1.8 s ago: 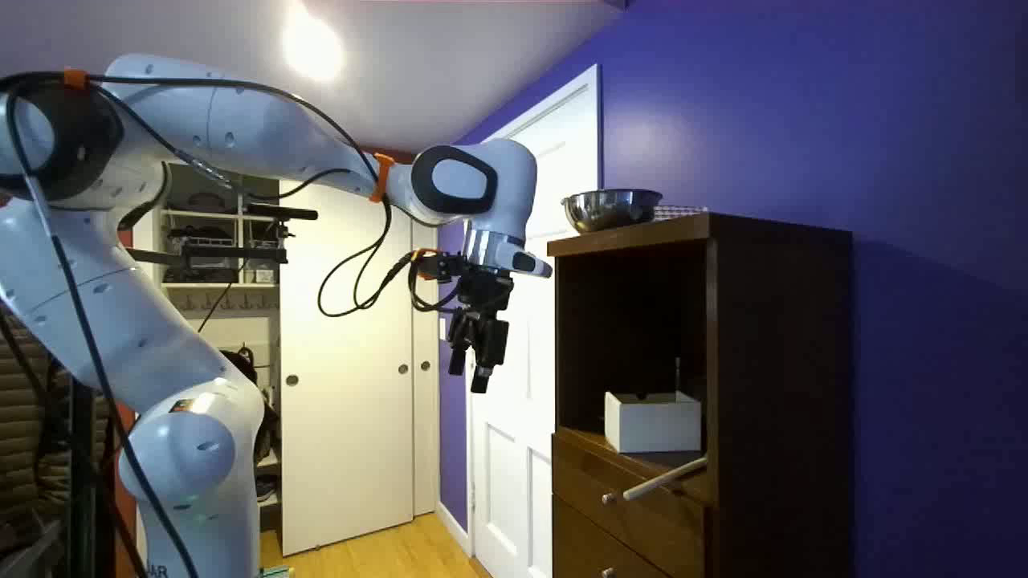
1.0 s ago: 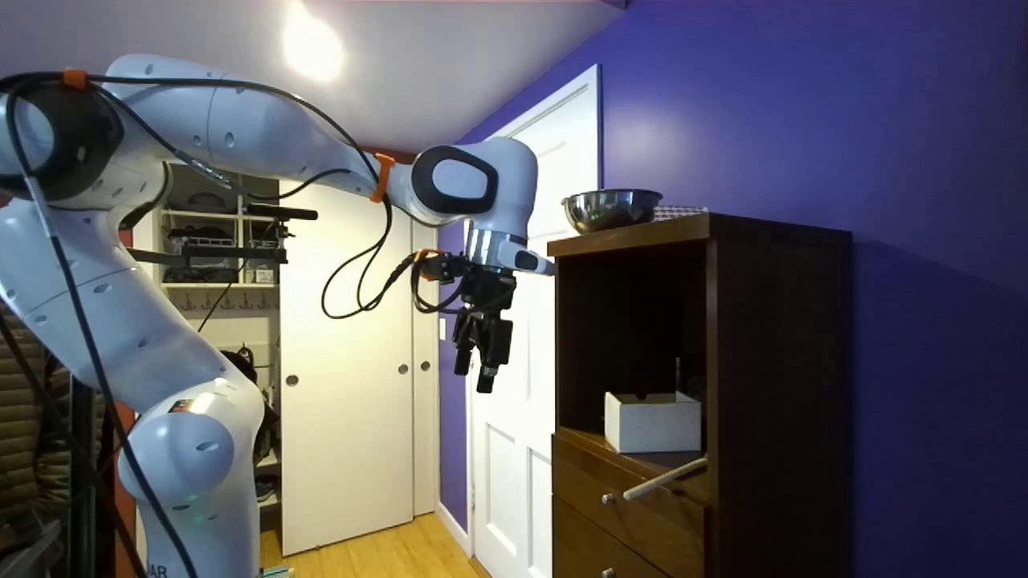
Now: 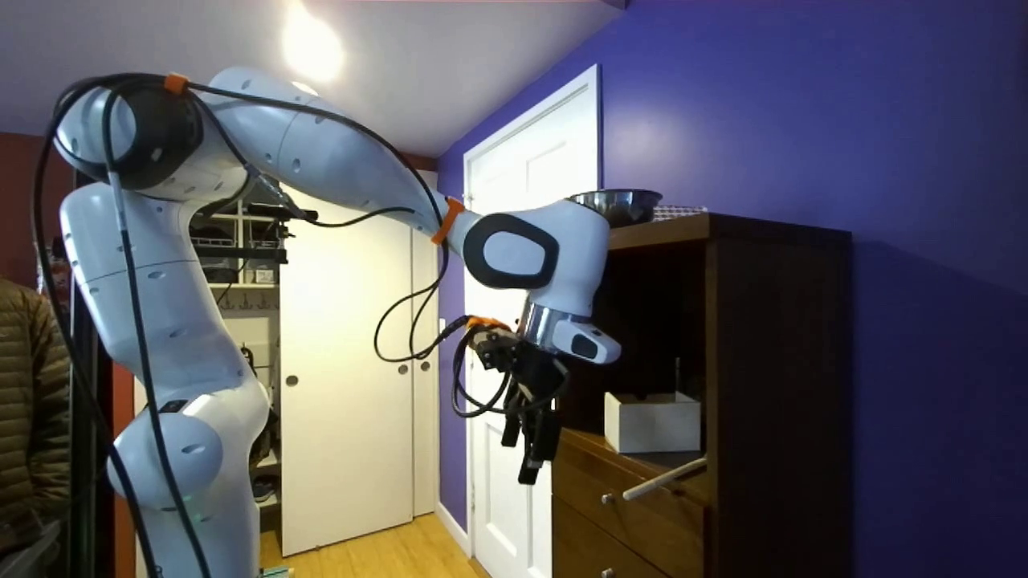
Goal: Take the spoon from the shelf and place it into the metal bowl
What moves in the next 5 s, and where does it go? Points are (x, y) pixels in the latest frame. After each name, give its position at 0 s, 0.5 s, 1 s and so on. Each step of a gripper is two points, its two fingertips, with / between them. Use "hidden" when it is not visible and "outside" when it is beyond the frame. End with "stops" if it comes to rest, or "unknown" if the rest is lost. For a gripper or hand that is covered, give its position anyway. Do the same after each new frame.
grey serving spoon: (678, 472) (678, 472) (678, 472) (678, 472) (678, 472) (676, 470) (672, 460) (663, 441) (636, 405) (588, 378) (540, 349)
gripper: (526, 482)/(509, 449) (560, 435)/(552, 399) (597, 416)/(587, 379) (613, 489)/(596, 454) (635, 508)/(609, 474) (636, 508)/(620, 489) (635, 491)/(630, 485) (613, 453)/(608, 448) (574, 419)/(569, 413) (538, 399)/(534, 393) (490, 381)/(483, 376)

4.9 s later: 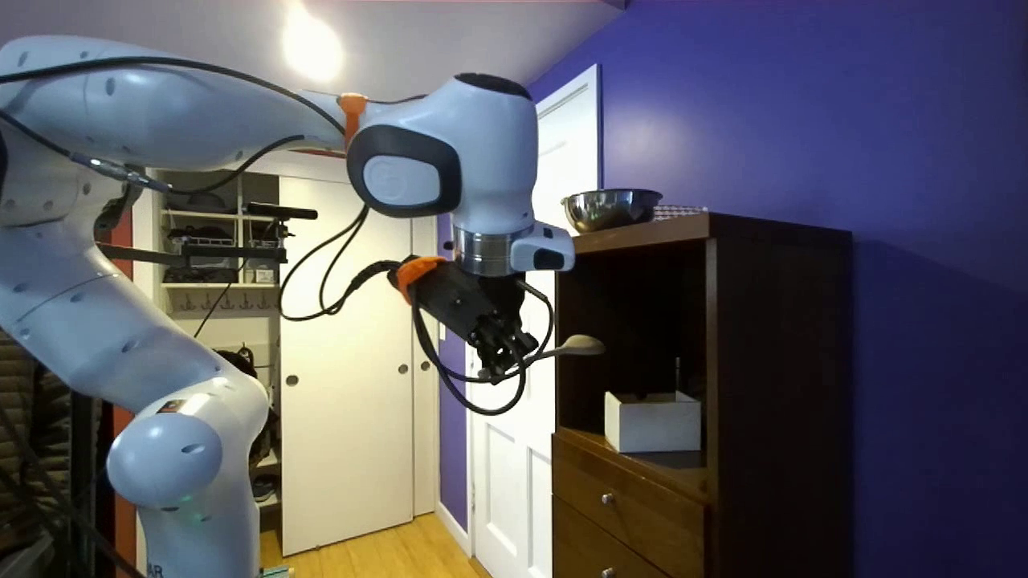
grey serving spoon: (546, 355) (498, 315) (503, 275) (528, 231) (572, 168) (590, 118) (610, 102) (627, 102) (652, 118) (666, 135) (668, 151)
metal bowl: (612, 210) (612, 210) (612, 210) (620, 209) (651, 206) stops
gripper: (496, 384)/(489, 379) (459, 359)/(451, 355) (463, 294)/(455, 290) (502, 272)/(495, 267) (533, 208)/(527, 204) (557, 166)/(551, 164) (577, 140)/(571, 139) (609, 160)/(604, 161) (645, 164)/(639, 165) (636, 175)/(630, 176) (645, 190)/(639, 192)

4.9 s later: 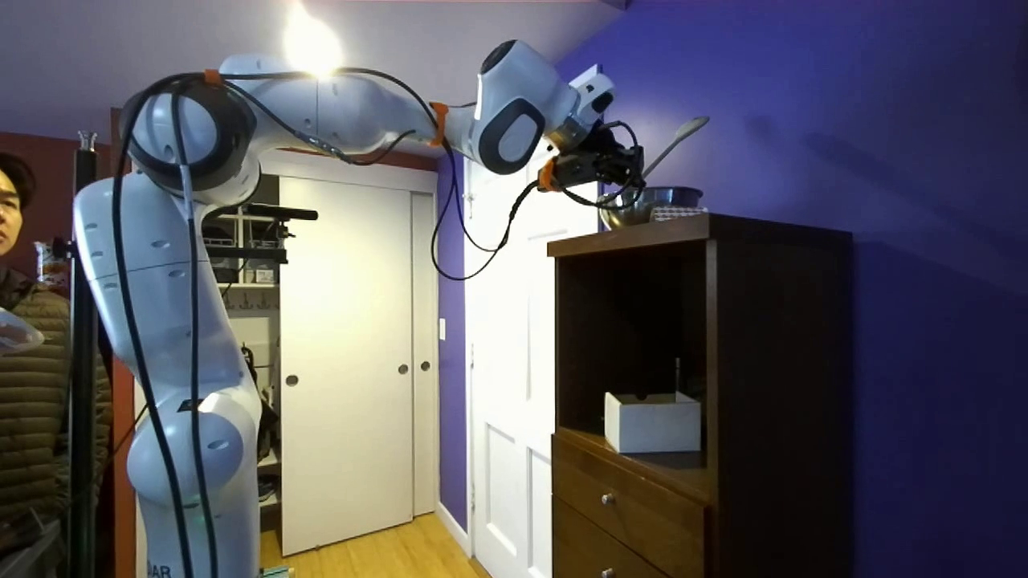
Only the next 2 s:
grey serving spoon: (668, 149) (667, 165) (666, 181) (661, 190) (655, 194)
gripper: (643, 189)/(637, 190) (650, 196)/(644, 197) (649, 191)/(635, 194) (656, 185)/(622, 192) (648, 156)/(610, 164)

